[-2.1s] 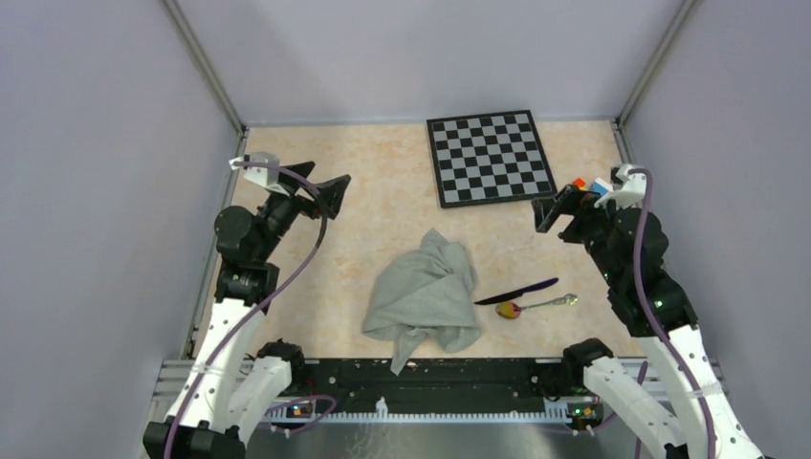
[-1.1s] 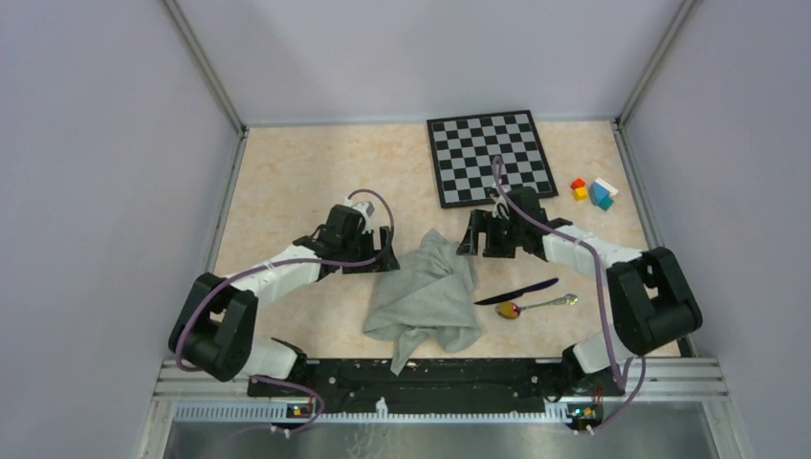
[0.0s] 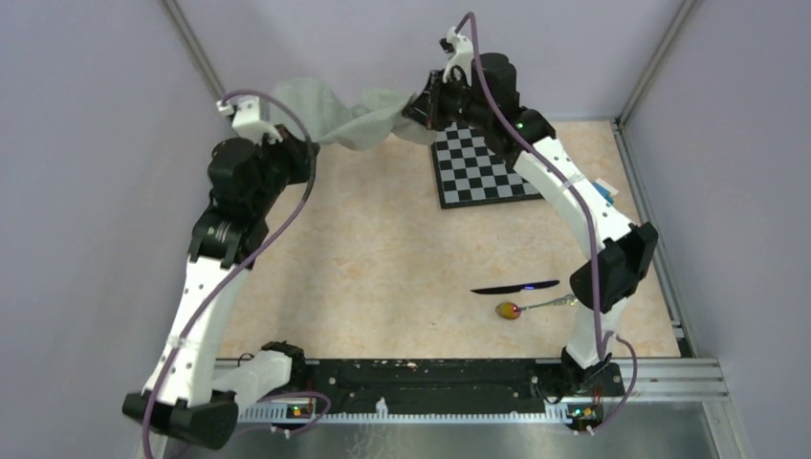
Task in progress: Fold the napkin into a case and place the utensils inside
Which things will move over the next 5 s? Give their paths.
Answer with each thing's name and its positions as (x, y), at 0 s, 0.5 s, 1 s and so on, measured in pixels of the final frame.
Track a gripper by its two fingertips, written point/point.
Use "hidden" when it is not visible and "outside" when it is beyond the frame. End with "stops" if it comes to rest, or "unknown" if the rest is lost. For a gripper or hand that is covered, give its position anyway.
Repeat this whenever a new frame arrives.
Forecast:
grey-green cloth napkin: (351, 117) (344, 180) (343, 216) (343, 216) (343, 217) (337, 230) (329, 252) (329, 252) (338, 234) (351, 203) (352, 195)
robot's left gripper: (312, 146)/(316, 145) (285, 231)/(320, 218) (305, 249)/(330, 227) (312, 278)/(325, 254) (321, 263)/(321, 262) (286, 256)/(286, 256) (276, 291)/(291, 267) (285, 235)/(310, 213) (313, 220)/(331, 198) (322, 186)/(339, 165) (333, 211)/(353, 209)
robot's right gripper: (404, 113)/(406, 113) (416, 261)/(438, 254) (375, 231)/(397, 223) (349, 250)/(363, 232) (346, 250)/(349, 246) (362, 245)/(362, 245) (387, 358)/(389, 348) (365, 245)/(379, 240) (382, 225)/(390, 224) (399, 172)/(413, 170) (419, 202)/(438, 199)

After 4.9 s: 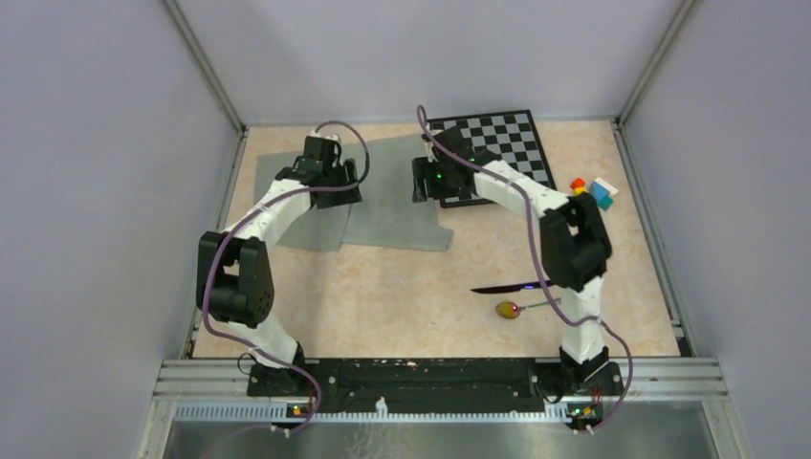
grey-green cloth napkin: (352, 195) (352, 195) (352, 195) (351, 197) (349, 199) (349, 203) (348, 226) (348, 228) (351, 229) (349, 217) (348, 215)
robot's left gripper: (337, 203)/(358, 199) (326, 235)/(343, 236) (328, 250)/(334, 251) (286, 261)/(286, 261) (281, 264)/(281, 264) (258, 268)/(258, 268) (228, 286)/(255, 261) (293, 208)/(324, 193) (310, 220)/(334, 201) (309, 206)/(331, 187) (286, 219)/(315, 202)
robot's right gripper: (415, 201)/(433, 198) (440, 238)/(458, 237) (438, 230)/(456, 230) (439, 233)/(457, 235) (442, 232)/(447, 235) (438, 239)/(439, 239) (439, 294)/(455, 288) (425, 230)/(437, 229) (418, 215)/(427, 214) (416, 194)/(429, 191) (415, 225)/(444, 229)

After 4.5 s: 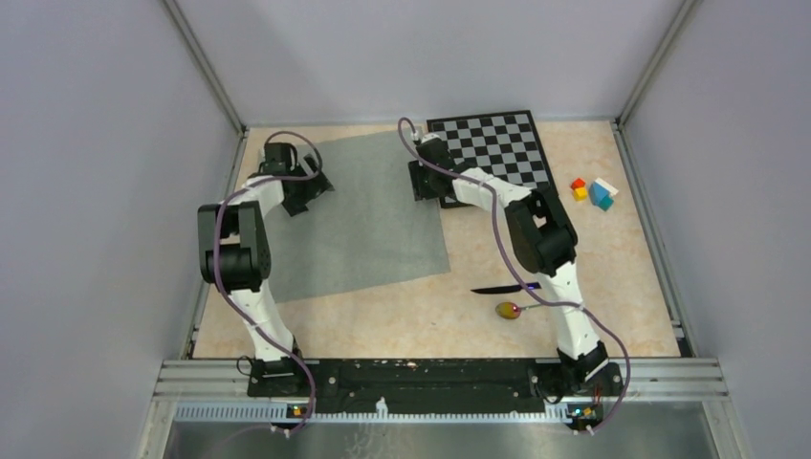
robot's left gripper: (308, 206)/(331, 188) (286, 222)/(315, 205) (288, 239)/(316, 220) (305, 254)/(331, 236) (297, 247)/(325, 230) (287, 252)/(316, 234) (267, 289)/(287, 263) (245, 319)/(258, 292) (251, 307)/(264, 286) (258, 305)/(266, 292) (255, 292)/(255, 292)
robot's right gripper: (416, 195)/(430, 192) (418, 225)/(446, 231) (441, 251)/(458, 257) (437, 257)/(458, 265) (439, 262)/(457, 270) (442, 264)/(449, 269) (446, 267)/(446, 268) (439, 265)/(439, 265) (430, 263)/(431, 263) (430, 262)/(430, 263) (441, 263)/(441, 263)

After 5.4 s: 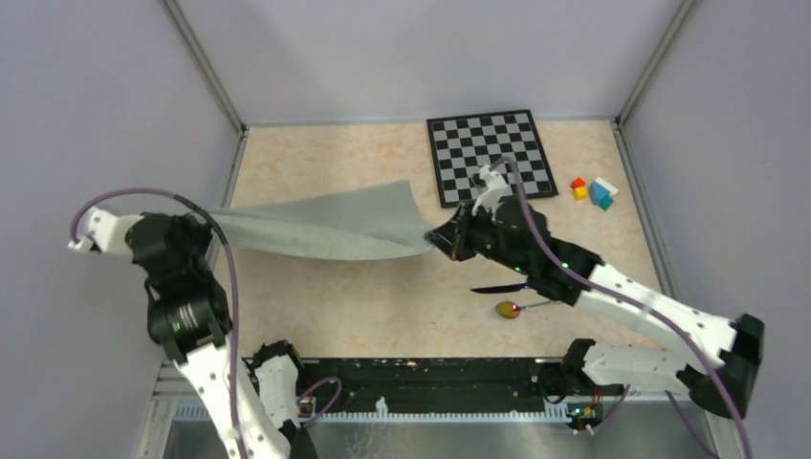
grey-green cloth napkin: (327, 224) (302, 260) (337, 244) (348, 237) (350, 249) (351, 257) stops
robot's left gripper: (187, 217)/(187, 217) (146, 172)/(146, 172) (240, 166)/(240, 166) (268, 168)/(268, 168) (258, 224)/(258, 224) (260, 277)/(260, 277) (262, 283)/(262, 283) (264, 289)/(264, 289) stops
robot's right gripper: (428, 234)/(428, 234) (442, 182)/(442, 182) (415, 141)/(415, 141) (405, 155)/(406, 156) (428, 209)/(428, 210) (442, 249)/(443, 249) (441, 262)/(441, 262) (438, 266)/(438, 266) (440, 273)/(440, 273) (440, 277)/(440, 277) (442, 283)/(442, 283)

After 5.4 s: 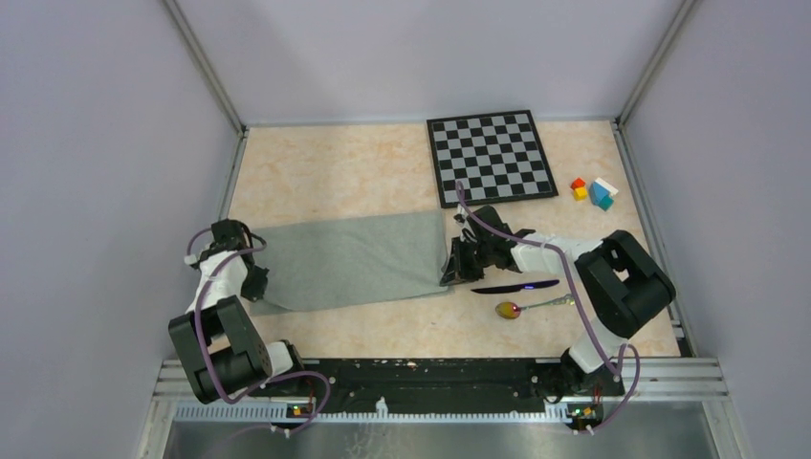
robot's left gripper: (259, 296)/(259, 296) (238, 304)/(252, 275) (259, 280)/(279, 254) (265, 271)/(287, 246) (256, 300)/(277, 273) (281, 230)/(301, 207) (277, 227)/(294, 204) (272, 221)/(291, 201) (278, 227)/(298, 207) (305, 200)/(332, 191) (337, 235)/(360, 226)
robot's right gripper: (442, 283)/(443, 283) (443, 285)/(443, 285) (444, 287)/(445, 287) (429, 270)/(444, 269) (428, 285)/(443, 284) (406, 216)/(421, 218) (414, 220)/(427, 221) (415, 216)/(430, 217) (412, 214)/(427, 215) (410, 223)/(438, 223) (426, 245)/(454, 244)

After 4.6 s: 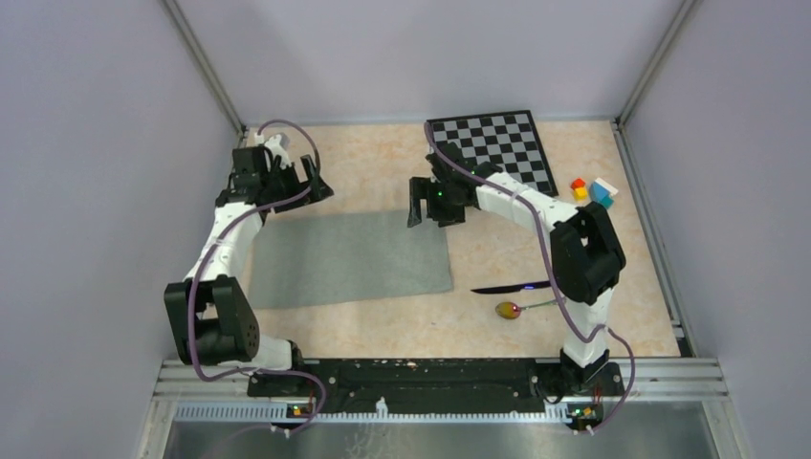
grey-green cloth napkin: (351, 259) (351, 259) (350, 260) (350, 261) (350, 261) (350, 261) (350, 261) (350, 262) (367, 264) (414, 265) (399, 268)
robot's left gripper: (305, 200)/(332, 192) (339, 240)/(361, 230) (319, 273)/(340, 251) (307, 277)/(330, 254) (317, 240)/(341, 227) (316, 239)/(341, 229) (314, 235)/(339, 225) stops
robot's right gripper: (411, 225)/(439, 225) (425, 245)/(453, 244) (408, 254)/(431, 256) (416, 255)/(441, 256) (419, 246)/(446, 246) (430, 259)/(450, 258) (439, 257)/(441, 257) (435, 256)/(435, 256) (456, 254)/(456, 254) (515, 242)/(516, 242) (423, 238)/(423, 238)

